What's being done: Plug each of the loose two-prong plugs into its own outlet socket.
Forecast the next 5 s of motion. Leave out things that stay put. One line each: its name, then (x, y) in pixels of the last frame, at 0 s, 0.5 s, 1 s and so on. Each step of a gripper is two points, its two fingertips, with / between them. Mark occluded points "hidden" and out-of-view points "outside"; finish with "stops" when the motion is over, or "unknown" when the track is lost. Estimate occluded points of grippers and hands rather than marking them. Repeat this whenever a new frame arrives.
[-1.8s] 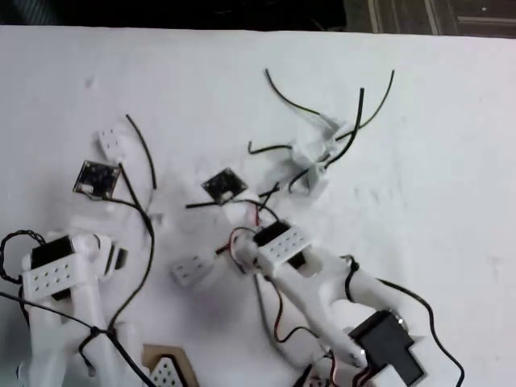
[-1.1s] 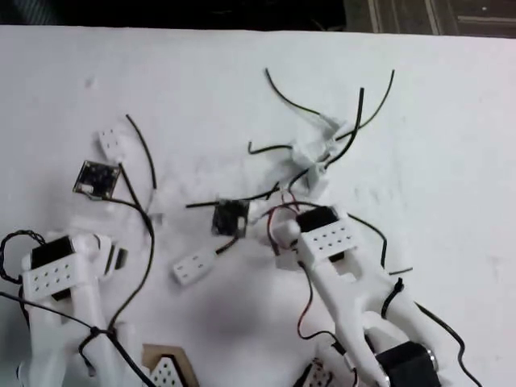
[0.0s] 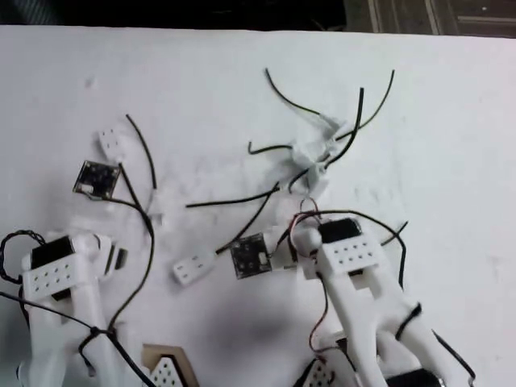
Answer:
white plug with black cord: (334, 249) (334, 249) (334, 249) (334, 249) (334, 248) (335, 245) hidden (324, 227) (314, 235) (302, 244) (289, 253)
right gripper: (302, 259)/(301, 241) (294, 255)/(317, 239) (292, 251)/(320, 243) (290, 247)/(323, 248) (290, 249)/(323, 253) (295, 261)/(319, 262) (327, 251)/(343, 249) (331, 256)/(343, 247) (324, 265)/(335, 254) (316, 274)/(326, 262) (308, 282)/(318, 270)

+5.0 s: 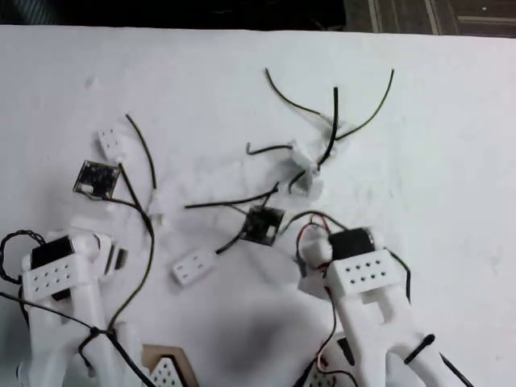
white plug with black cord: (289, 253) (287, 256) (285, 260) (282, 263) (282, 263) (282, 263) (282, 263) (284, 264) (285, 254) (286, 241) (288, 228)
right gripper: (308, 282)/(318, 270) (304, 291)/(317, 275) (300, 300)/(316, 279) (296, 309)/(314, 284) (297, 304)/(316, 281) (299, 299)/(318, 278) (301, 294)/(320, 275) (305, 302)/(323, 279) (305, 290)/(323, 267) (304, 273)/(322, 252) (303, 256)/(322, 236)

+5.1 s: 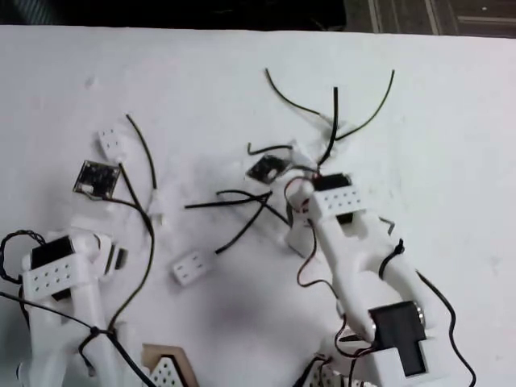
white plug with black cord: (288, 225) (287, 224) (286, 223) (286, 225) (285, 228) (286, 230) (286, 237) (289, 244) stops
right gripper: (302, 252)/(322, 233) (301, 250)/(320, 232) (300, 248)/(319, 231) (300, 249)/(318, 233) (300, 252)/(318, 238) (304, 256)/(320, 243) (305, 260)/(320, 247) (309, 264)/(323, 251) (307, 266)/(322, 252) (306, 268)/(321, 254) (308, 270)/(321, 257)

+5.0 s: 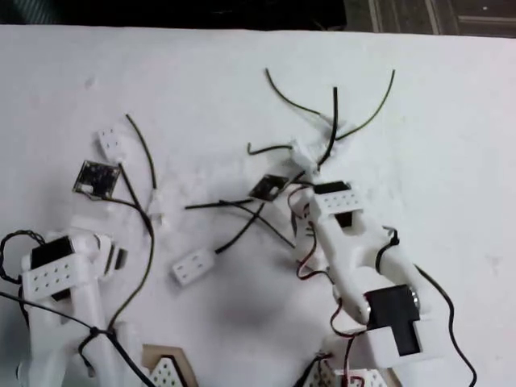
white plug with black cord: (289, 244) (283, 254) (273, 247) (263, 240) (276, 212) (253, 190) (231, 191) (222, 190) (216, 198) (220, 206) (214, 217)
left gripper: (103, 263)/(115, 263) (103, 263)/(115, 263) (103, 263)/(115, 263) (103, 263)/(115, 263) (104, 260)/(120, 259) (126, 226)/(160, 219) (131, 202)/(178, 185) (144, 198)/(178, 182) (171, 204)/(205, 192) (185, 205)/(210, 198) (181, 201)/(202, 193)
right gripper: (308, 270)/(321, 257) (306, 277)/(318, 265) (294, 270)/(306, 260) (281, 264)/(293, 254) (288, 243)/(302, 234) (270, 236)/(285, 226) (240, 232)/(257, 223) (224, 226)/(244, 217) (217, 229)/(237, 219) (216, 231)/(235, 222) (206, 244)/(226, 233)

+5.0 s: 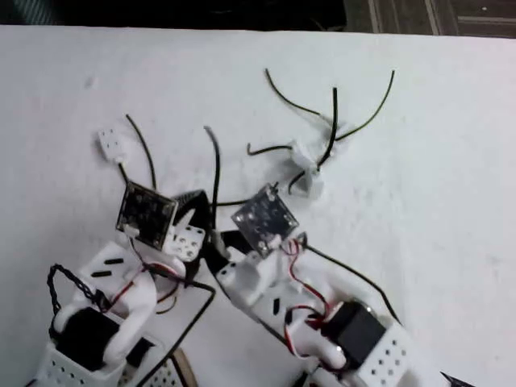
white plug with black cord: (214, 217) (229, 232) (219, 229) (193, 236) (185, 234) (183, 230) (272, 190) (306, 180) stops
white outlet socket with black cord: (206, 257) (206, 257) (206, 257) (206, 257) (206, 257) (206, 257) (206, 257) (206, 257) (207, 256) (218, 248) (238, 236)
left gripper: (181, 201)/(202, 193) (191, 206)/(215, 202) (121, 203)/(134, 199) (86, 238)/(98, 236) (86, 240)/(98, 238) (86, 240)/(98, 238) (95, 255)/(106, 255) (124, 268)/(135, 272) (137, 270)/(149, 275) (163, 258)/(174, 266) (186, 248)/(197, 257)
right gripper: (206, 244)/(226, 233) (212, 251)/(231, 239) (203, 248)/(222, 238) (183, 259)/(199, 251) (175, 257)/(193, 249) (171, 254)/(189, 245) (251, 203)/(272, 201) (281, 192)/(303, 192) stops

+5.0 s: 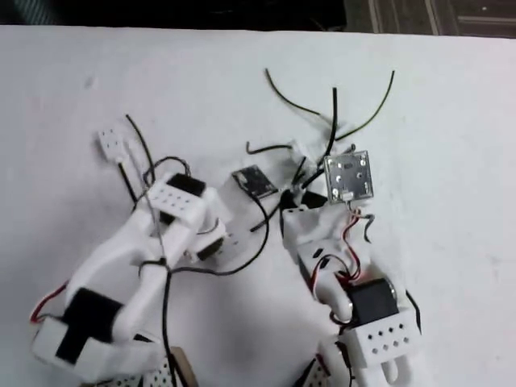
white plug with black cord: (308, 181) (280, 205) (247, 219) (222, 224) (215, 226) (214, 226) (215, 227) (216, 229) (217, 235) (212, 235) (212, 237)
left gripper: (186, 248)/(197, 257) (117, 249)/(129, 252) (98, 257)/(110, 258) stops
right gripper: (285, 193)/(306, 193) (261, 221)/(282, 216) (233, 236)/(251, 229) (212, 241)/(228, 234) (207, 242)/(223, 236) (206, 244)/(221, 237) (207, 248)/(223, 239) (209, 255)/(225, 245) (212, 261)/(226, 250) (224, 267)/(236, 256) (228, 270)/(239, 258)

